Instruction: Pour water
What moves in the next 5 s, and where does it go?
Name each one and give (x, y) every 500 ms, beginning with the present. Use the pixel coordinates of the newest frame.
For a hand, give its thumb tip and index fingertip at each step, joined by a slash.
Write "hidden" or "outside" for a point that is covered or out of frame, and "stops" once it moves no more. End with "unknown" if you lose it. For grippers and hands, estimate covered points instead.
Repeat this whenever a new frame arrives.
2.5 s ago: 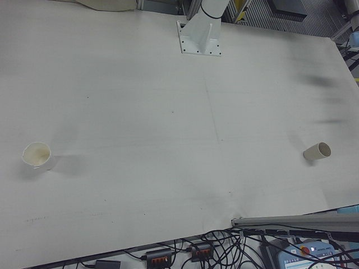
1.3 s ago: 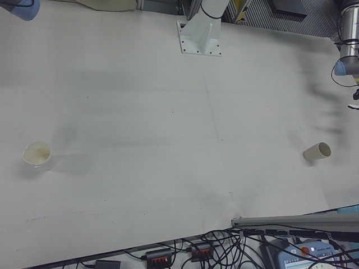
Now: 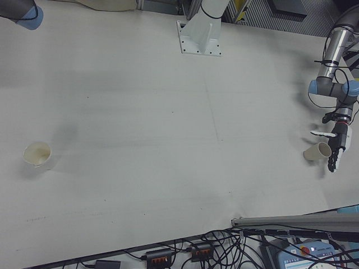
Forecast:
beige paper cup: (317, 151) (317, 151) (316, 151) (317, 152) (319, 153) (322, 151) (324, 149) (327, 148) (330, 147) (333, 147) (336, 145)
left robot hand: outside outside outside outside outside outside outside outside outside (59, 142)/(40, 181) (60, 142)/(42, 174)
right robot hand: (311, 132)/(337, 169) (308, 133)/(331, 169) (304, 139)/(320, 167) (305, 142)/(317, 162) (307, 143)/(319, 158) (310, 139)/(323, 156) (312, 134)/(326, 155) (315, 131)/(329, 154) (318, 131)/(332, 153) (320, 130)/(335, 152) (324, 128)/(340, 150)

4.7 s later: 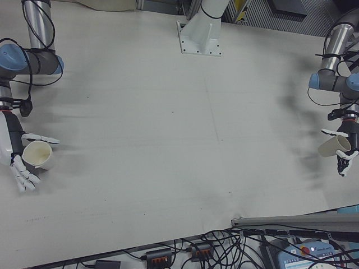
white paper cup stack: (39, 156) (40, 153) (75, 138) (130, 116) (184, 98) (227, 113) (259, 126) (170, 110) (80, 94) hidden hidden
beige paper cup: (334, 146) (338, 144) (326, 142) (305, 140) (285, 139) (276, 137) (269, 136) (287, 138) (304, 140) (319, 139) (330, 135)
left robot hand: (59, 142)/(40, 181) (61, 143)/(44, 171) (90, 128)/(80, 154) (136, 105)/(135, 134) (182, 87)/(189, 119) (228, 104)/(238, 133) (264, 119)/(276, 144) (184, 108)/(181, 131) (104, 98)/(86, 117) outside outside
right robot hand: (321, 130)/(337, 152) (325, 128)/(341, 149) (314, 125)/(328, 147) (295, 123)/(305, 145) (277, 121)/(284, 144) (268, 120)/(273, 143) (261, 118)/(266, 142) (278, 120)/(285, 144) (295, 122)/(304, 146) (308, 122)/(320, 144) (320, 118)/(332, 140)

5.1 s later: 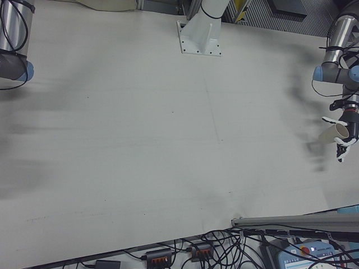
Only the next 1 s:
white paper cup stack: hidden (12, 194) (3, 210)

